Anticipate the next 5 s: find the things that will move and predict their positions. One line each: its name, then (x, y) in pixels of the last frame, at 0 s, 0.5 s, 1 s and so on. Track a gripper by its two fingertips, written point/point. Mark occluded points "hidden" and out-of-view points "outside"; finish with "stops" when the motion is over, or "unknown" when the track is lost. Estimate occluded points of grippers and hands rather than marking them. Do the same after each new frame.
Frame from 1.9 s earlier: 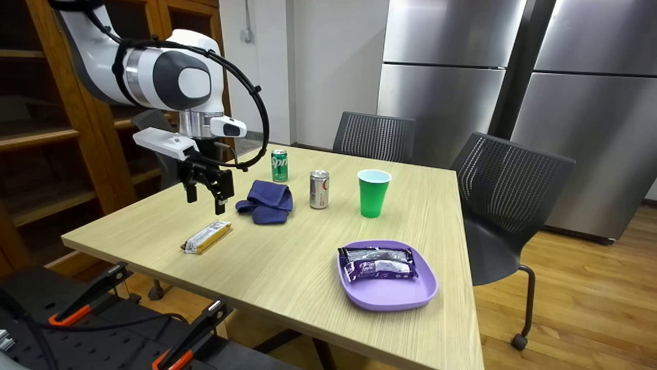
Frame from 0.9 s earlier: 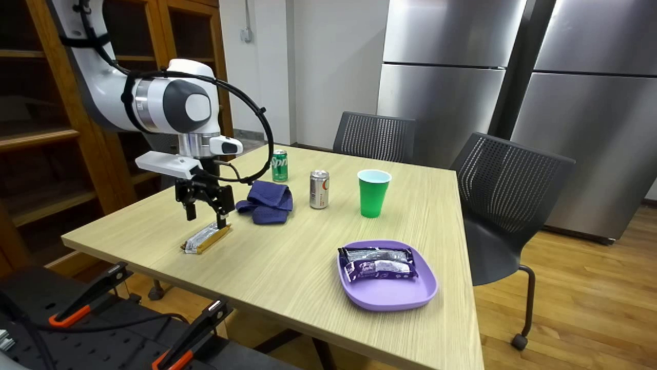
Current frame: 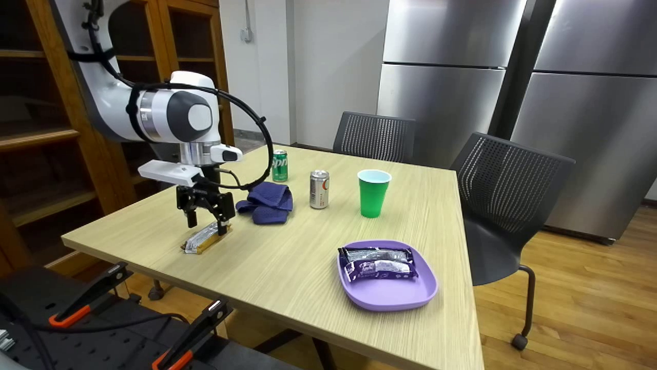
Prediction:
silver and yellow snack bar: (206, 237) (205, 237) (206, 236) (218, 231) (242, 223) (270, 220) (294, 225) (322, 232) (349, 243) (373, 259) (385, 271)
gripper: (222, 233)/(193, 226) (221, 236)/(200, 231) (219, 234)/(206, 232) (232, 228)/(220, 225) (255, 222)/(244, 217) (283, 221)/(272, 215) (309, 228)/(298, 220) (338, 236)/(327, 227) (369, 245)/(357, 234) (395, 264)/(383, 251) (402, 279)/(390, 265)

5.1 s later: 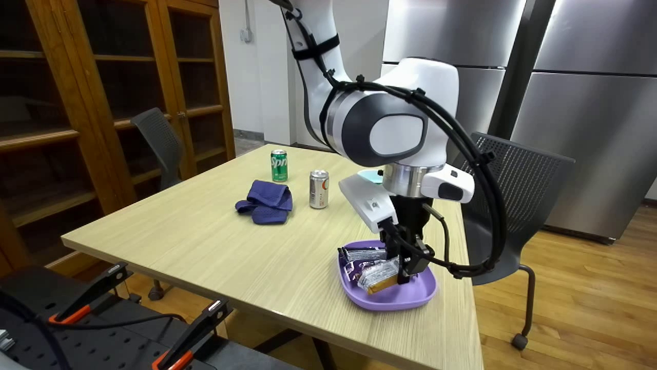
silver and yellow snack bar: (387, 274) (387, 280) (390, 286) (392, 291) stops
gripper: (403, 282)/(391, 269) (402, 290)/(390, 276) (410, 294)/(388, 269) (414, 290)/(387, 261) (397, 270)/(371, 243) (370, 248)/(345, 223) (348, 233)/(324, 210) (327, 222)/(303, 201) (309, 214)/(285, 192) (296, 206)/(272, 184) (294, 206)/(270, 184)

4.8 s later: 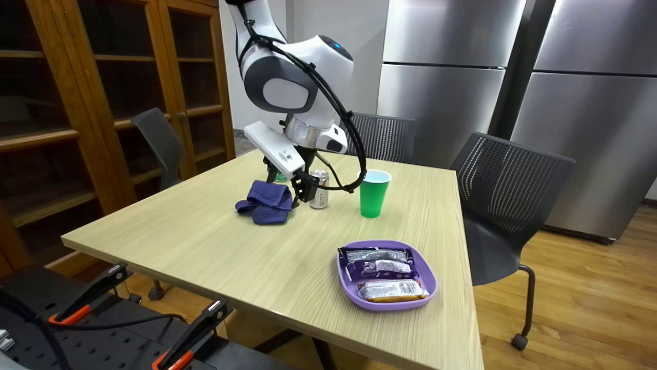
gripper: (294, 206)/(270, 184) (295, 207)/(271, 185) (294, 208)/(270, 187) (297, 207)/(274, 186) (294, 202)/(272, 182) (289, 202)/(268, 181) (285, 203)/(265, 181) (284, 202)/(265, 180) (283, 201)/(265, 179) stops

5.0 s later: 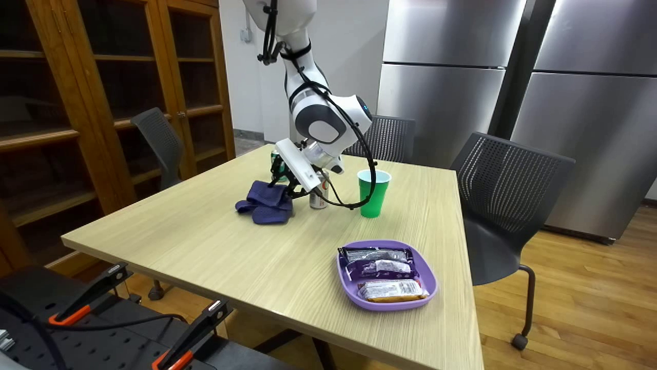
dark blue towel: (267, 202) (267, 202) (268, 202) (269, 201) (267, 198) (268, 196) (270, 197) (275, 199) (283, 202) (290, 206) (303, 211)
gripper: (279, 199)/(270, 188) (276, 195)/(275, 194) (278, 193)/(277, 192) (276, 182)/(276, 181) (272, 177)/(271, 176) (274, 176)/(273, 175) (277, 175)/(276, 174) (283, 175)/(282, 174) (291, 180)/(290, 179) (304, 188)/(303, 187) (316, 193)/(314, 192)

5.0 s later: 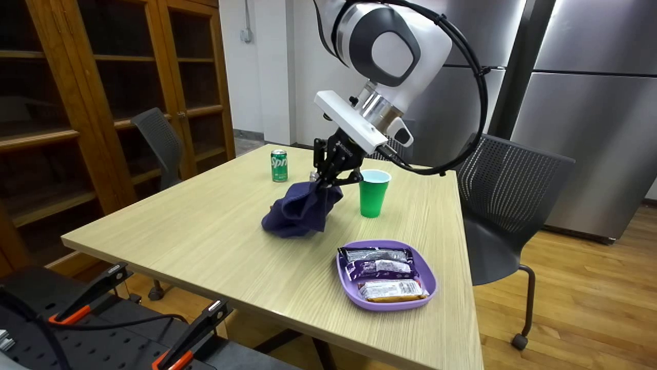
dark blue towel: (303, 211) (312, 216) (323, 224) (334, 230) (342, 237) (344, 243) (348, 247) (353, 251) (358, 255) (362, 261) (365, 267)
gripper: (316, 193)/(314, 192) (328, 200)/(327, 199) (343, 209)/(342, 208) (359, 218)/(358, 217) (373, 226)/(372, 224) (382, 230)/(381, 229) (393, 235)/(392, 233) (403, 235)/(402, 234) (403, 238)/(402, 237) (404, 245)/(399, 236) (410, 250)/(391, 220)

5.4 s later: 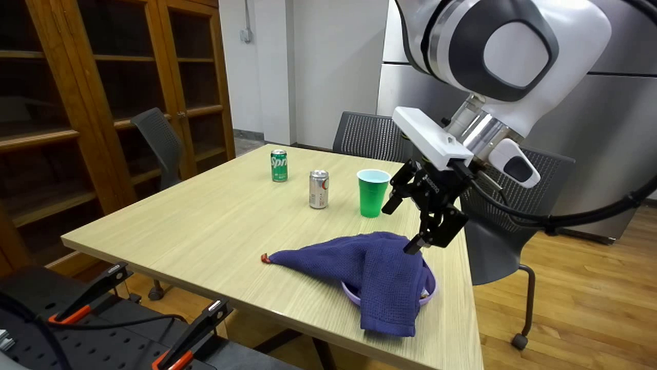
gripper: (409, 253)/(386, 216) (402, 278)/(379, 239) (402, 300)/(380, 257) (406, 301)/(384, 258) (415, 286)/(389, 246) (426, 283)/(395, 244) (428, 286)/(397, 246) (433, 278)/(402, 238) (427, 267)/(398, 231) (424, 270)/(395, 235) (421, 271)/(393, 237)

